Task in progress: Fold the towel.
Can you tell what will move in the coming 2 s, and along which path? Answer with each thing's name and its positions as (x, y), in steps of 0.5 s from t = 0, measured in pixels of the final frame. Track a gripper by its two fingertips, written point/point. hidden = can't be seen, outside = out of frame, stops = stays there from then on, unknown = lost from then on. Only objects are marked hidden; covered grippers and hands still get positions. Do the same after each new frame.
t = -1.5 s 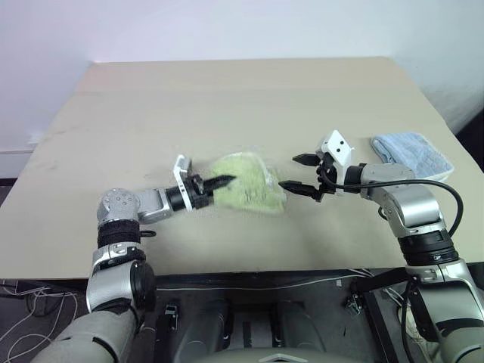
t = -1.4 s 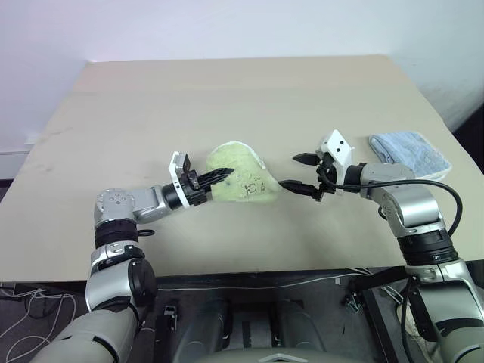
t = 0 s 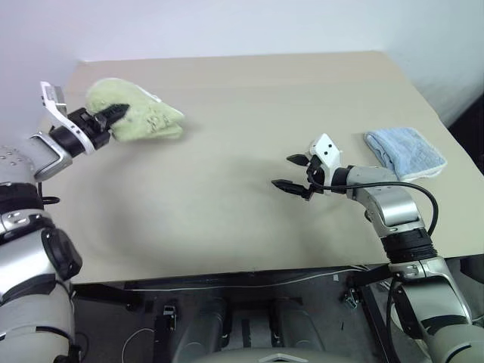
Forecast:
light green towel: (134, 112) (97, 139) (83, 153) (85, 152) (87, 152)
left gripper: (129, 105)/(126, 109) (90, 137)/(93, 140) (87, 157)/(95, 163) (119, 160)/(134, 173) (151, 163)/(173, 183)

